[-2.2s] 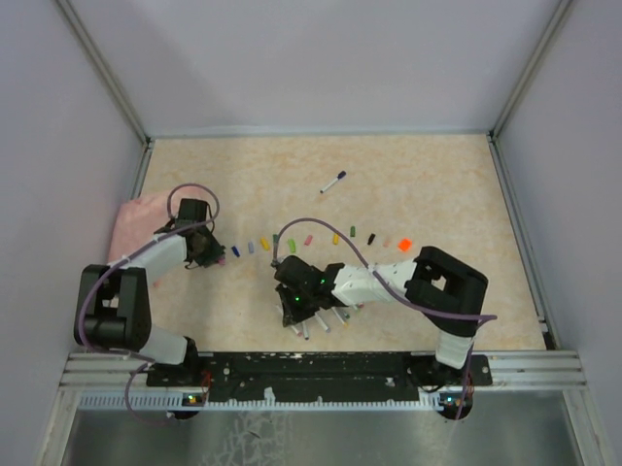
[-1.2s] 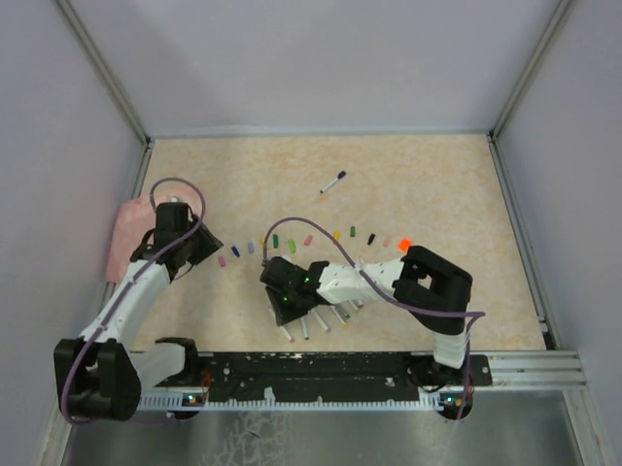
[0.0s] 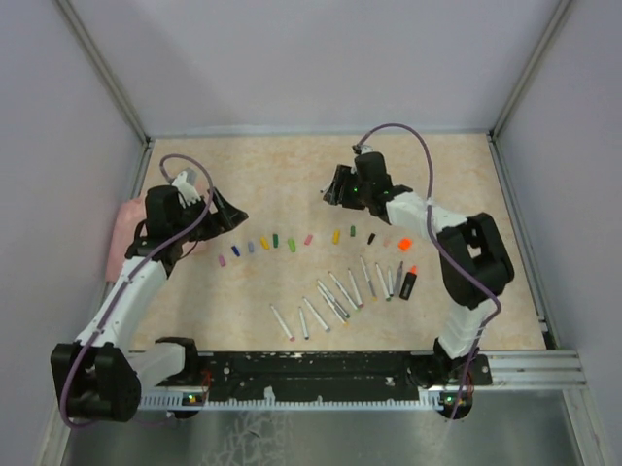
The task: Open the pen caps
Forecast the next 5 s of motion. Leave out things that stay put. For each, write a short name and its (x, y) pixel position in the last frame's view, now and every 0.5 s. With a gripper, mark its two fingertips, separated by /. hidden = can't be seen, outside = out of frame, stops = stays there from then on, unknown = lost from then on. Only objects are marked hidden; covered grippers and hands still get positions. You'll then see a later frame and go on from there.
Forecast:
white pen body with blue tip: (330, 184) (330, 184) (335, 187) (343, 192) (347, 198) (353, 204) (348, 201) (336, 194) (330, 198) (325, 205) (323, 209)
dark blue pen cap: hidden hidden hidden hidden hidden (350, 191) (346, 185) (334, 176) (327, 180) (321, 189) (318, 192)
robot's left gripper: (225, 223)/(246, 215) (232, 219)/(252, 211) (232, 219)/(252, 211) (236, 221)/(255, 213) (245, 226)/(262, 219) (255, 223)/(269, 216) (270, 218)/(281, 211) (282, 215)/(292, 207) (309, 189)/(321, 179) (316, 184)/(329, 177) (321, 188)/(328, 185)
robot's right gripper: (323, 199)/(337, 201) (325, 176)/(340, 183) (330, 184)/(341, 188) (344, 199)/(346, 200) (347, 206)/(351, 206) (352, 204)/(353, 204) (350, 196)/(350, 196) (335, 193)/(335, 193) (329, 197)/(329, 197) (323, 205)/(323, 205) (321, 209)/(321, 209)

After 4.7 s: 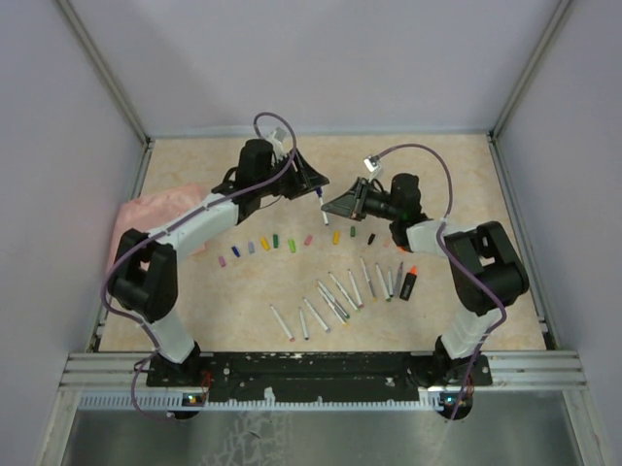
white pen body with blue tip: (323, 208) (323, 209) (323, 210) (322, 210) (318, 209) (312, 202) (307, 194) (305, 189) (303, 187) (287, 170) (266, 155)
dark blue pen cap: (319, 191) (318, 192) (318, 193) (317, 192) (314, 190) (307, 184) (302, 177) (299, 172) (297, 170) (278, 154) (256, 141)
robot's left gripper: (318, 187)/(328, 181) (322, 191)/(327, 188) (325, 190)/(326, 189) (326, 188)/(327, 187) (320, 184)/(321, 184) (309, 176)/(310, 176) (304, 168)/(305, 167) (301, 162)/(302, 162) (299, 159)/(300, 159) (296, 157)/(298, 157) (255, 123)/(257, 123)
robot's right gripper: (322, 208)/(322, 208) (321, 210)/(321, 210) (319, 204)/(323, 205) (309, 210)/(312, 211) (306, 210)/(306, 210) (297, 205)/(298, 205) (294, 197)/(294, 197) (293, 194)/(294, 194) (292, 194)/(293, 194) (292, 194)/(292, 194) (281, 234)/(286, 233)

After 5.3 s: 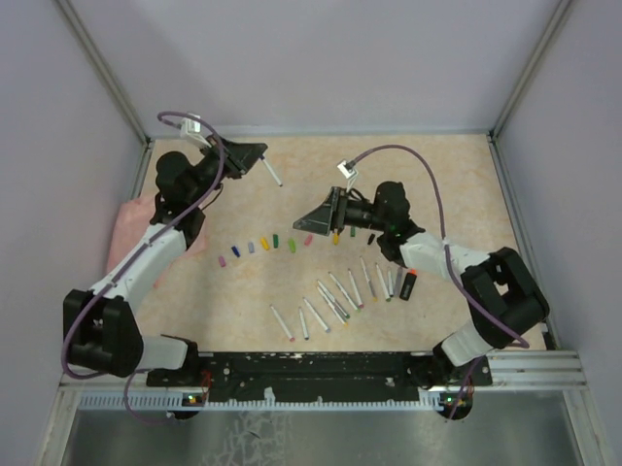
white pen body with blue tip: (271, 170) (294, 196) (308, 206) (314, 211) stops
dark blue pen cap: (260, 155) (288, 180) (302, 190) (308, 195) stops
robot's left gripper: (264, 145)/(265, 145) (292, 169)/(293, 169) (308, 181)/(309, 181) (315, 186)/(316, 186) (317, 189)/(318, 189) (310, 188)/(319, 189) (309, 185)/(317, 184) (315, 187)/(319, 186) stops
robot's right gripper: (294, 224)/(299, 222) (298, 221)/(305, 216) (300, 222)/(308, 217) (302, 218)/(307, 214) (304, 216)/(305, 215) (307, 210)/(307, 210) (306, 213)/(306, 212) (304, 215)/(305, 215) (304, 216)/(305, 216) (303, 215)/(305, 213) (304, 212)/(306, 211)

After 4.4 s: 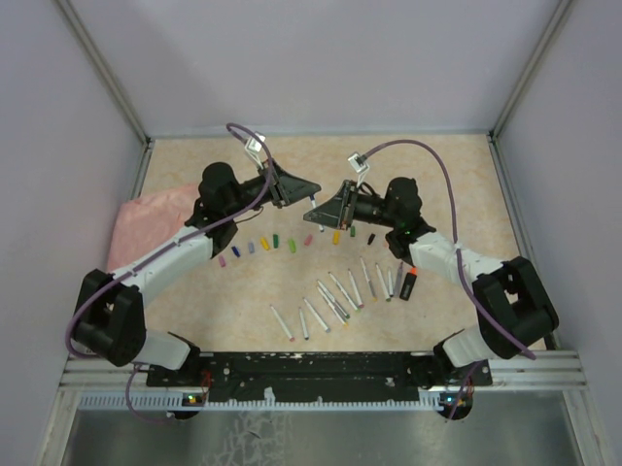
white pen body with blue tip: (316, 213) (317, 211) (318, 209) (327, 210) (342, 226) hidden (425, 275) (425, 283) stops
dark blue pen cap: (311, 195) (312, 194) (313, 192) (315, 147) (281, 150) (273, 193) (274, 212) (275, 213) stops
robot's left gripper: (319, 186)/(319, 186) (320, 186)/(320, 186) (319, 181)/(320, 181) (312, 124)/(313, 124) (273, 110)/(274, 109) (278, 186)/(279, 186) (280, 204)/(280, 203) (281, 205)/(281, 204) (283, 206)/(283, 206) stops
robot's right gripper: (304, 216)/(305, 215) (304, 213)/(306, 211) (305, 210)/(306, 210) (313, 215)/(313, 215) (323, 230)/(323, 230) (389, 244)/(390, 245) (423, 273)/(424, 274) (426, 286)/(427, 286) stops

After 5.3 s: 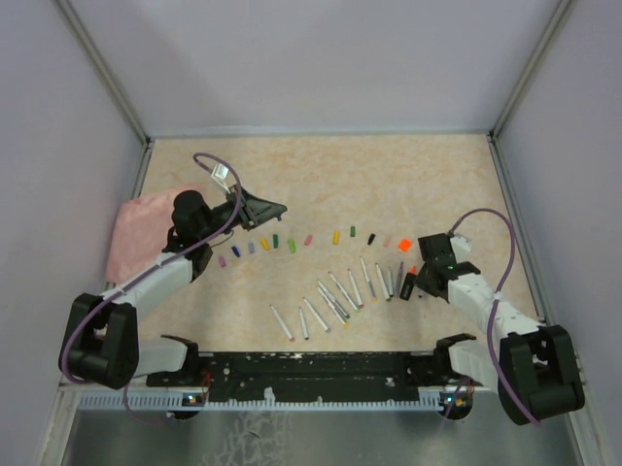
dark blue pen cap: (278, 216) (278, 216) (282, 217) (300, 221) (356, 236) hidden hidden hidden hidden (429, 254) (429, 254)
robot's left gripper: (285, 208)/(286, 208) (285, 208)/(286, 208) (287, 209)/(288, 209) (308, 214)/(309, 213) (365, 233)/(366, 233) (415, 245)/(417, 246) (430, 245)/(432, 246) (426, 251)/(428, 252) (422, 250)/(429, 252) (418, 240)/(427, 245) (349, 210)/(377, 226)
robot's right gripper: (423, 284)/(427, 286) (422, 282)/(428, 286) (423, 277)/(429, 281) (424, 267)/(430, 272) (427, 248)/(439, 259) (457, 235)/(468, 259) (471, 247)/(479, 273) (472, 249)/(479, 275) (471, 251)/(479, 277) (471, 251)/(479, 277) (435, 225)/(458, 246)

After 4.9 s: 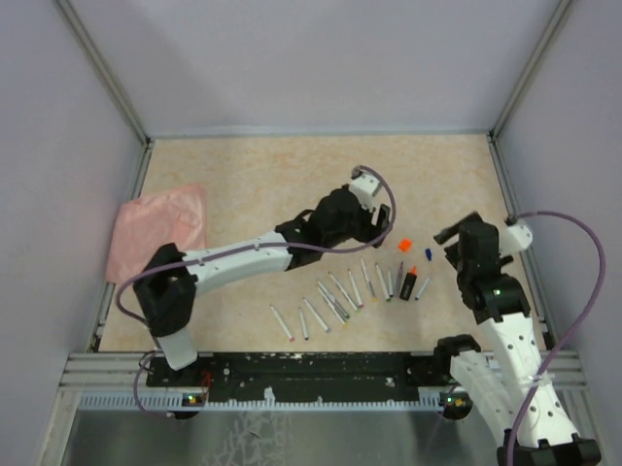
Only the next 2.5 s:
robot's left gripper: (368, 212)/(391, 226) (239, 201)/(270, 203) (223, 158)/(255, 161) (230, 163)/(261, 164) (231, 173)/(260, 173) (226, 175)/(255, 176)
robot's right gripper: (446, 231)/(466, 255) (389, 203)/(418, 207) (366, 166)/(400, 164) (382, 157)/(417, 160) (384, 156)/(420, 159) (381, 161)/(417, 164)

